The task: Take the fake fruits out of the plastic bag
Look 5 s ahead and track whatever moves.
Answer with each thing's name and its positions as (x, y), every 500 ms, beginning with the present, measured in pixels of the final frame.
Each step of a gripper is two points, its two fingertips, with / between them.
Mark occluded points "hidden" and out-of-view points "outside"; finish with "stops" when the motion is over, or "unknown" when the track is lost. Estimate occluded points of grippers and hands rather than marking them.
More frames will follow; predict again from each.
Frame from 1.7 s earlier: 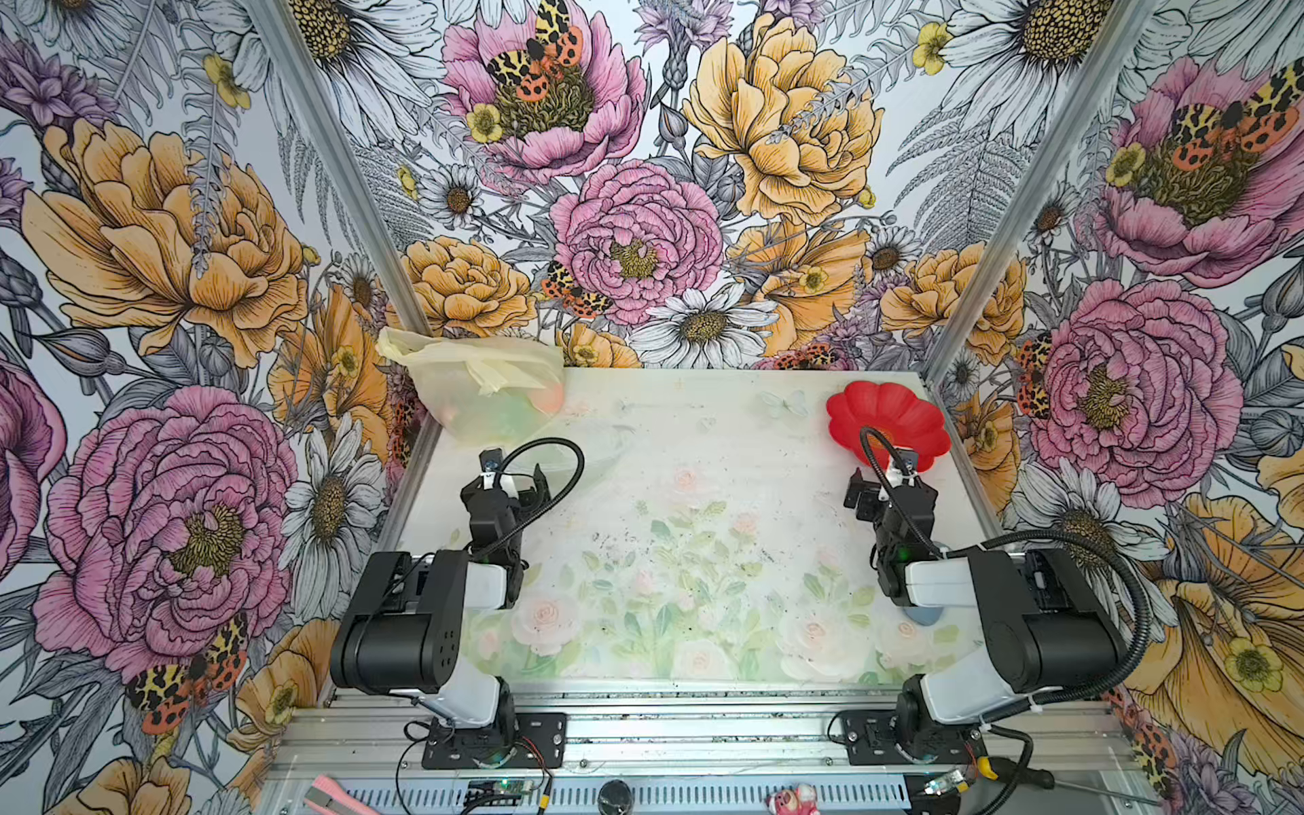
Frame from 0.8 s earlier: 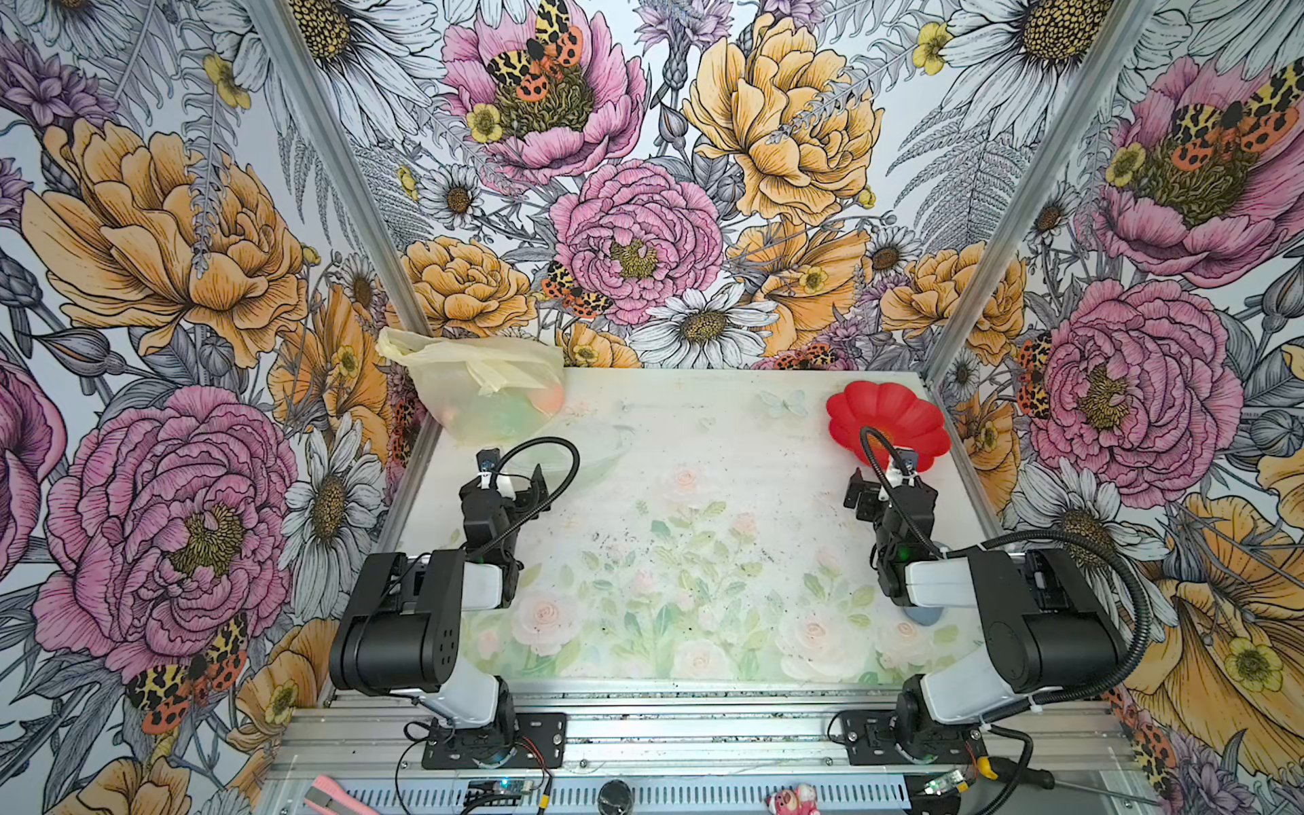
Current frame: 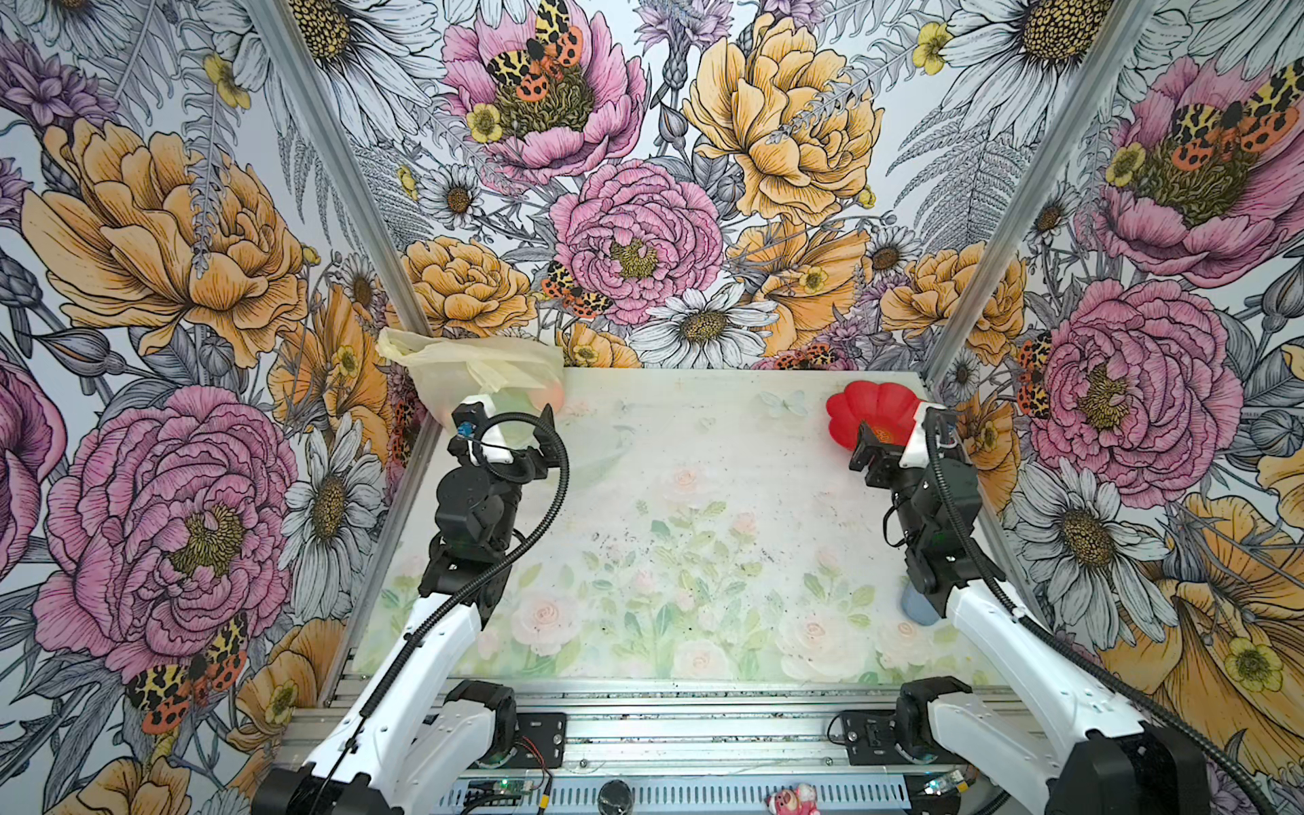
pale yellow plastic bag: (485, 385) (485, 385) (485, 385) (486, 387) (489, 389) (576, 413) (662, 437) (706, 451) (715, 459) (707, 461) (705, 463)
left gripper: (489, 410)/(548, 405) (501, 403)/(547, 401) (498, 386)/(533, 384) (483, 369)/(513, 367) (481, 365)/(505, 365) (591, 408)/(616, 415) (702, 451)/(726, 465) (707, 454)/(730, 461) (651, 437)/(671, 433) (646, 439)/(664, 439) (693, 412)/(711, 422)
right gripper: (862, 426)/(915, 424) (856, 430)/(896, 431) (847, 441)/(880, 447) (841, 453)/(874, 461) (841, 454)/(874, 463) (840, 455)/(871, 463) (838, 456)/(867, 463) (804, 447)/(831, 450) (748, 434)/(772, 433) (711, 435)/(731, 429) (736, 432)/(750, 428)

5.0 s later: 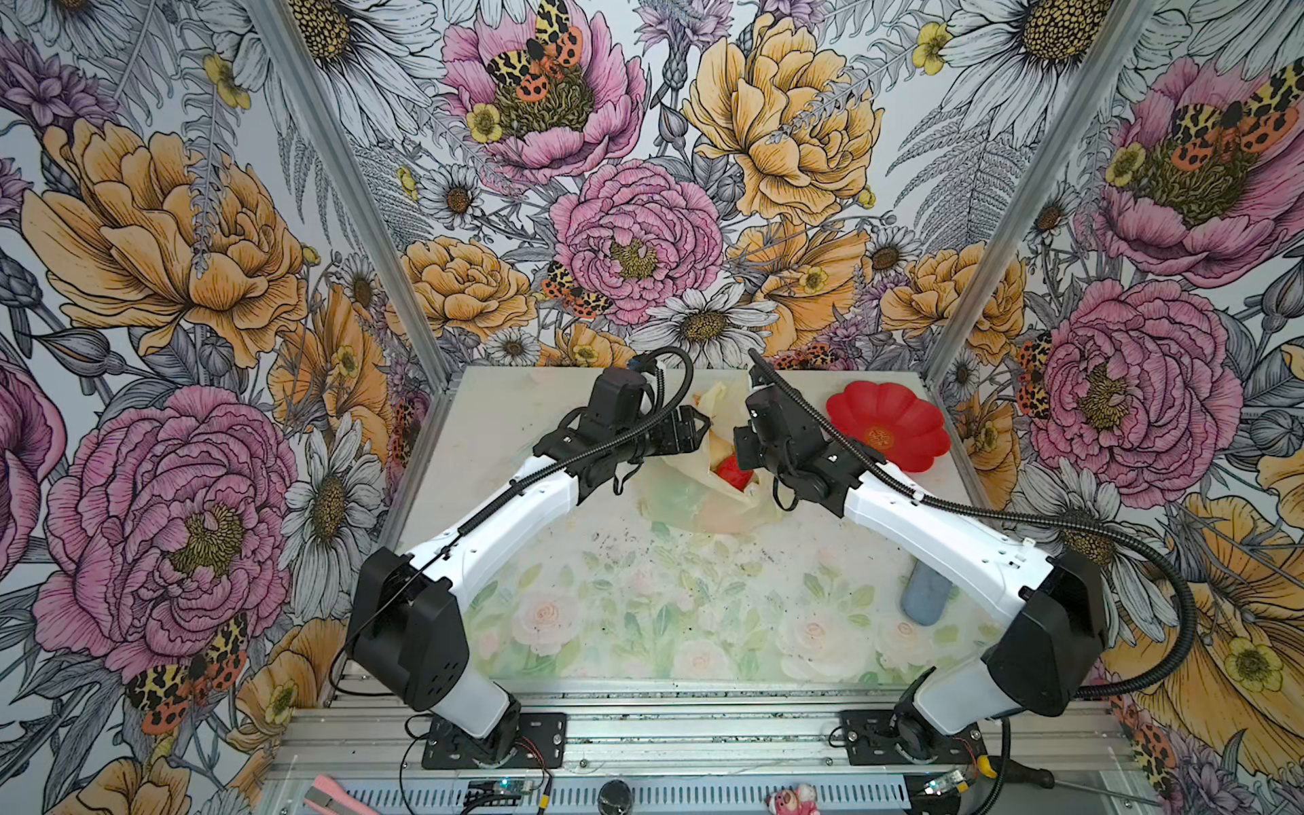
left gripper: (693, 412)/(711, 422) (706, 422)/(718, 429) (674, 372)/(683, 374) (639, 407)/(646, 409) (614, 485)/(620, 492) (618, 467)/(627, 478) (672, 450)/(689, 462) (695, 460)/(712, 469) (669, 449)/(679, 458) (666, 452)/(675, 460) (636, 456)/(642, 464)
right gripper: (736, 432)/(750, 428) (754, 440)/(767, 436) (785, 401)/(793, 396) (799, 435)/(804, 428) (797, 506)/(802, 498) (791, 499)/(795, 491) (787, 498)/(791, 489) (789, 499)/(793, 491) (788, 505)/(792, 497) (787, 505)/(791, 497) (815, 496)/(819, 489)

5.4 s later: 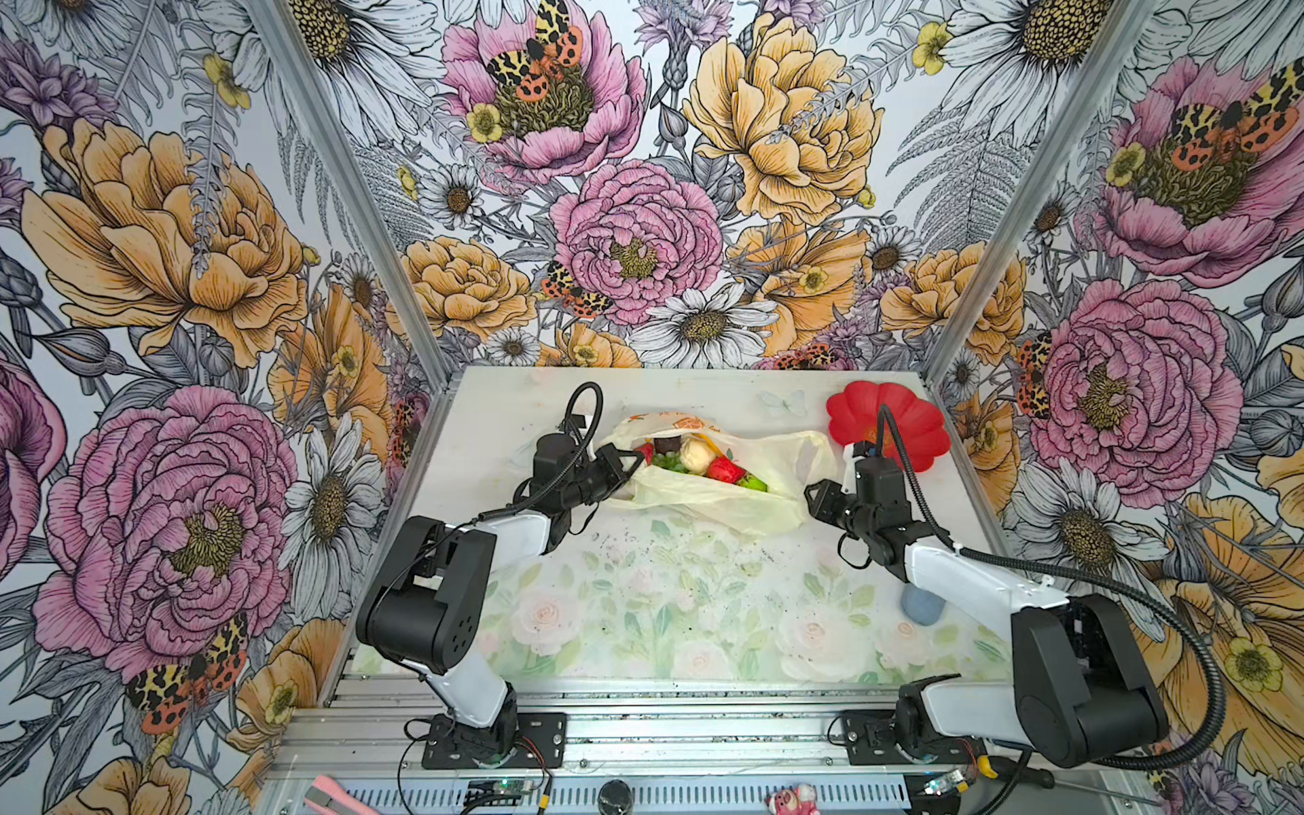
yellow fake banana: (705, 442) (701, 440) (701, 441) (704, 446) (712, 465) (711, 471) (708, 474) stops
green fake grapes: (670, 463) (666, 463) (666, 465) (667, 467) (682, 467) (675, 478) (663, 492) stops
left gripper: (636, 454)/(642, 460) (632, 462)/(638, 468) (633, 467)/(638, 473) (632, 470)/(637, 476) (632, 479)/(636, 485) (629, 492)/(633, 499) (625, 506)/(629, 514) (629, 510)/(633, 518) (637, 507)/(641, 515) (639, 503)/(643, 511) (627, 495)/(631, 502)
right gripper: (805, 493)/(809, 487) (784, 489)/(786, 475) (740, 473)/(740, 459) (762, 441)/(763, 429) (772, 444)/(776, 437) (765, 432)/(768, 425) (753, 418)/(755, 410) (751, 433)/(754, 425) (757, 469)/(761, 460) (763, 495)/(767, 488) (763, 499)/(767, 493)

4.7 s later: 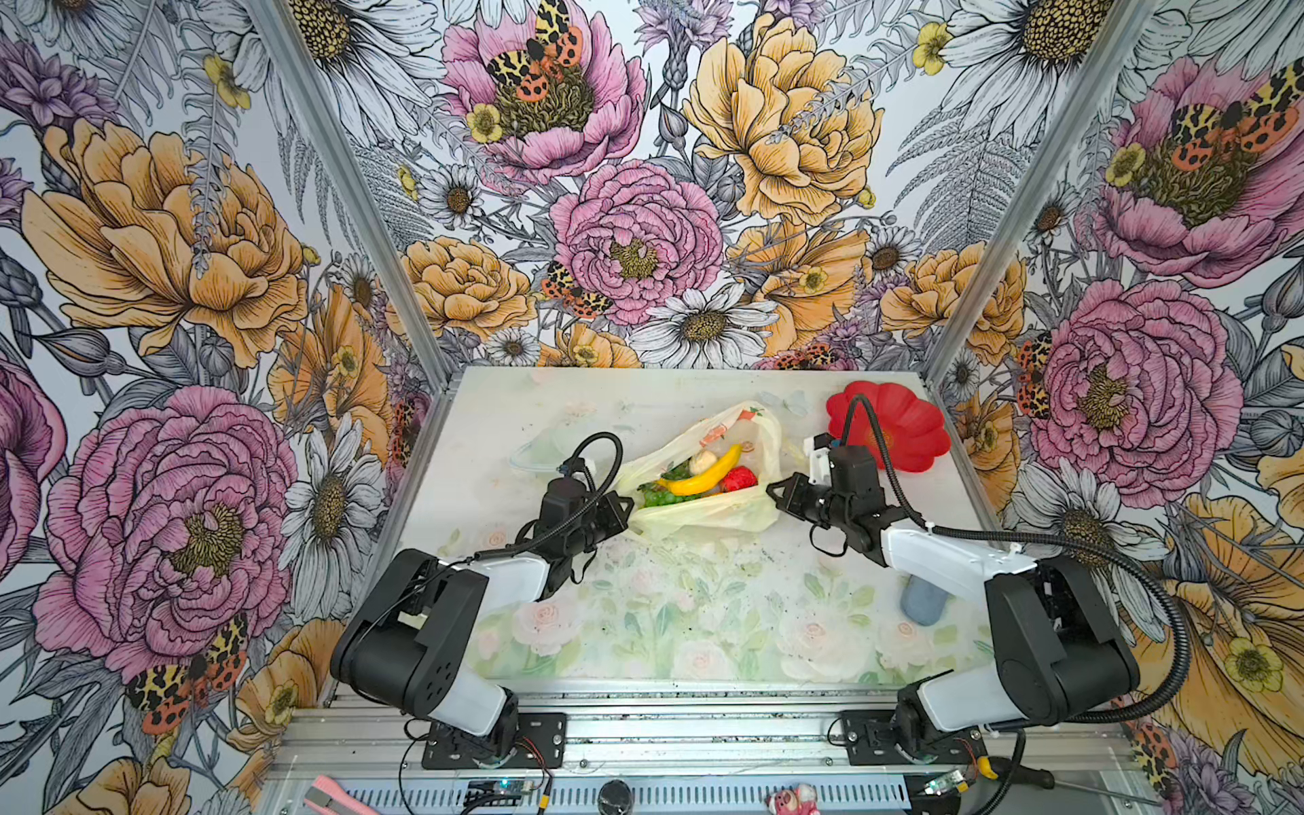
pale yellow plastic bag: (709, 481) (702, 488) (695, 495) (696, 500) (698, 503) (704, 501) (708, 499) (695, 499) (683, 499) stops
yellow fake banana: (703, 479) (700, 479) (697, 479) (696, 480) (695, 481) (697, 481) (698, 481) (688, 489) (678, 497) stops
red fake fruit: (738, 481) (732, 484) (727, 487) (727, 489) (728, 491) (729, 490) (729, 489) (718, 489) (707, 489) stops
beige fake pear: (703, 463) (700, 464) (697, 465) hidden hidden hidden hidden hidden (668, 481) (669, 474) (671, 470)
left gripper: (628, 499)/(632, 505) (627, 492)/(631, 499) (625, 486)/(629, 494) (622, 498)/(627, 508) (621, 508)/(627, 518) (625, 509)/(631, 519) (629, 510)/(635, 520) (612, 518)/(619, 528) (596, 525)/(602, 535) (607, 523)/(613, 533) (619, 520)/(626, 530)
right gripper: (766, 491)/(770, 485) (761, 506)/(765, 500) (756, 521)/(760, 514) (763, 535)/(767, 529) (764, 537)/(768, 530) (751, 503)/(752, 493) (737, 470)/(737, 458) (731, 462)/(733, 452) (725, 453)/(729, 446) (723, 463)/(725, 452) (734, 500)/(732, 476)

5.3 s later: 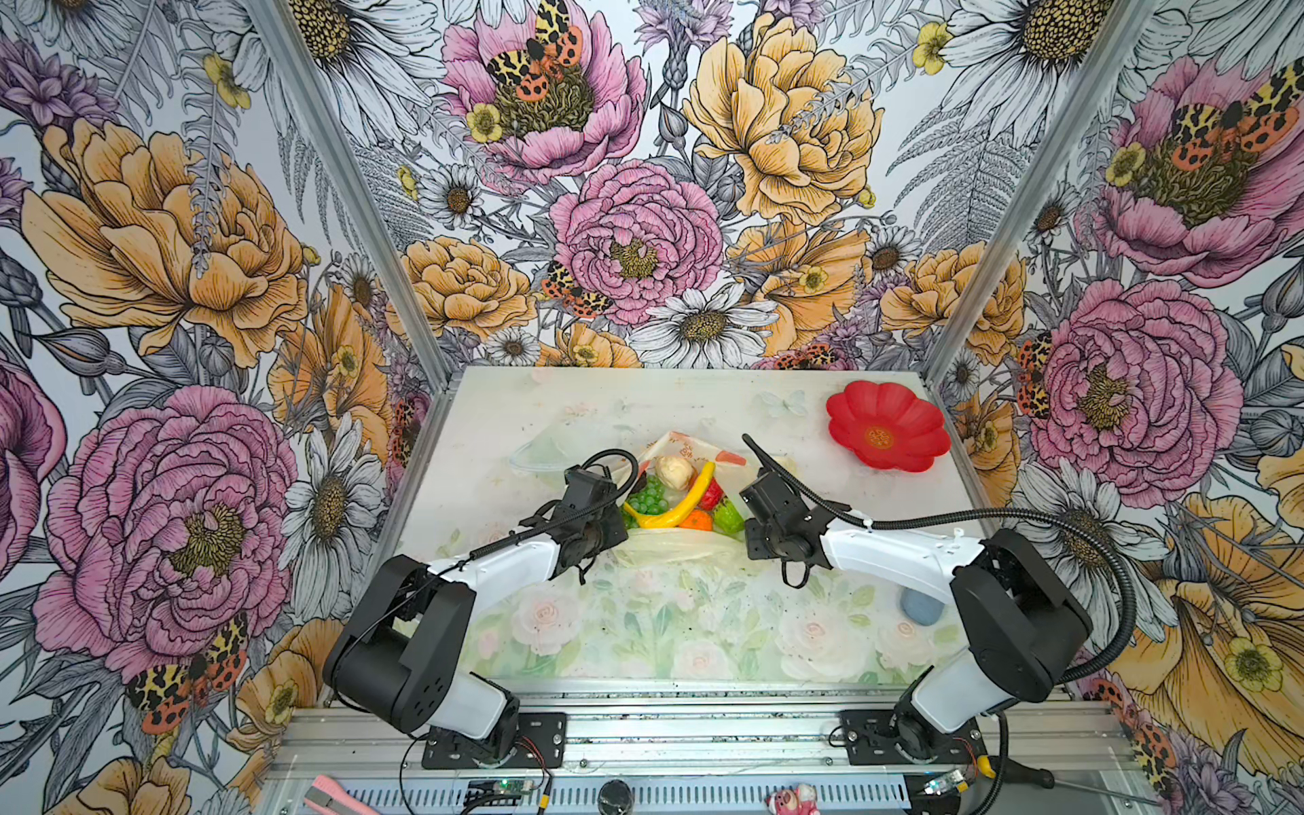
pale yellow plastic bag: (681, 501) (670, 507) (627, 487) (620, 476) stops
red flower-shaped bowl: (886, 426) (886, 426) (886, 426) (886, 426) (886, 426) (886, 426) (885, 426) (876, 425) (846, 433) (806, 448) (775, 486)
yellow fake banana: (677, 507) (677, 511) (624, 496) (606, 493) stops
green fake fruit: (727, 518) (725, 509) (663, 481) (643, 477) stops
red fake fruit: (705, 493) (699, 489) (634, 467) (612, 463) stops
fake orange: (697, 522) (691, 522) (637, 500) (620, 494) stops
green fake grapes: (648, 497) (644, 507) (591, 493) (575, 491) stops
beige fake pear: (672, 471) (670, 495) (605, 469) (579, 459) stops
left gripper: (619, 520)/(626, 530) (593, 534)/(599, 544) (557, 534)/(565, 543) stops
right gripper: (746, 532)/(742, 495) (744, 528)/(746, 513) (681, 492)/(683, 479) (683, 469)/(685, 460) (767, 463)/(777, 452) (880, 466)/(904, 451) (903, 465)/(923, 449) (904, 462)/(916, 450) (887, 468)/(896, 459) (857, 482)/(864, 473) (833, 510)/(839, 502)

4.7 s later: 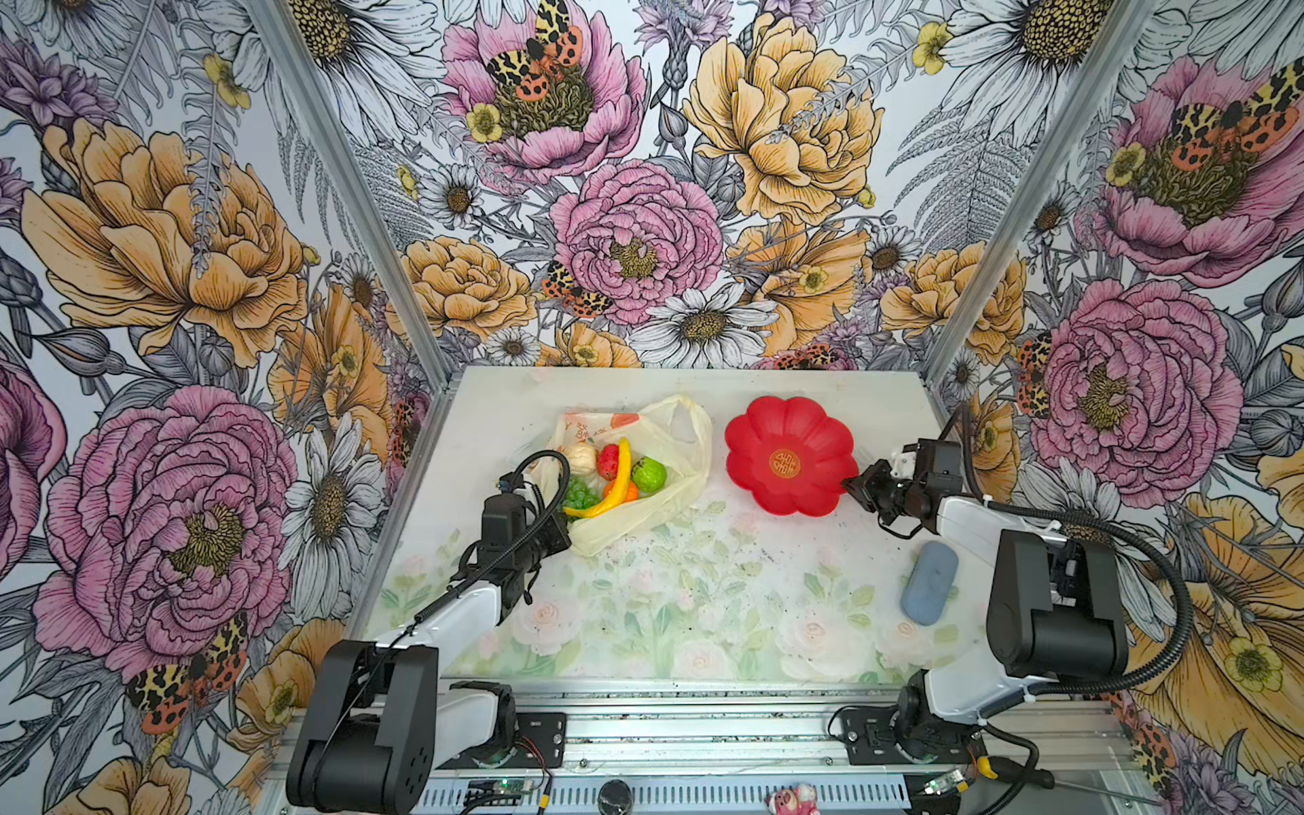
pale yellow plastic bag: (628, 473) (628, 473) (628, 473) (629, 471) (630, 469) (630, 469) (641, 447) (649, 454) (643, 467) (634, 481) (634, 477)
red flower-shaped bowl: (790, 454) (764, 506) (738, 558) (733, 561) (716, 571) stops
yellow fake banana: (609, 493) (609, 493) (609, 493) (610, 492) (614, 490) (615, 489) (637, 456) (650, 461) (649, 473) stops
green fake fruit: (648, 475) (648, 475) (648, 475) (649, 474) (650, 471) (650, 471) (661, 446) (672, 447) stops
red fake fruit: (613, 460) (613, 460) (613, 460) (613, 460) (613, 459) (613, 458) (625, 441) (636, 443) stops
fake orange: (623, 491) (623, 491) (623, 491) (625, 490) (627, 489) (628, 489) (636, 466) (649, 469) (650, 477) stops
green fake grapes: (581, 491) (581, 491) (581, 491) (583, 491) (586, 491) (587, 491) (605, 471) (614, 475) (611, 481) stops
beige fake pear: (581, 458) (581, 458) (581, 458) (581, 457) (582, 456) (583, 456) (594, 437) (605, 440) stops
left gripper: (558, 526)/(568, 534) (558, 526)/(568, 534) (558, 526)/(568, 534) (561, 526)/(571, 534) (565, 527)/(575, 535) (568, 528)/(578, 536) (593, 497)/(603, 505) (601, 515)/(611, 523) (589, 524)/(599, 533) (575, 528)/(583, 538) (579, 518)/(587, 528)
right gripper: (846, 487)/(852, 479) (824, 526)/(830, 518) (803, 564)/(809, 556) (798, 563)/(804, 555) (782, 564)/(790, 554) (777, 549)/(790, 531) (780, 493)/(791, 478) (745, 448)/(753, 434) (706, 455)/(711, 435) (668, 475)/(670, 446) (666, 469)/(668, 438)

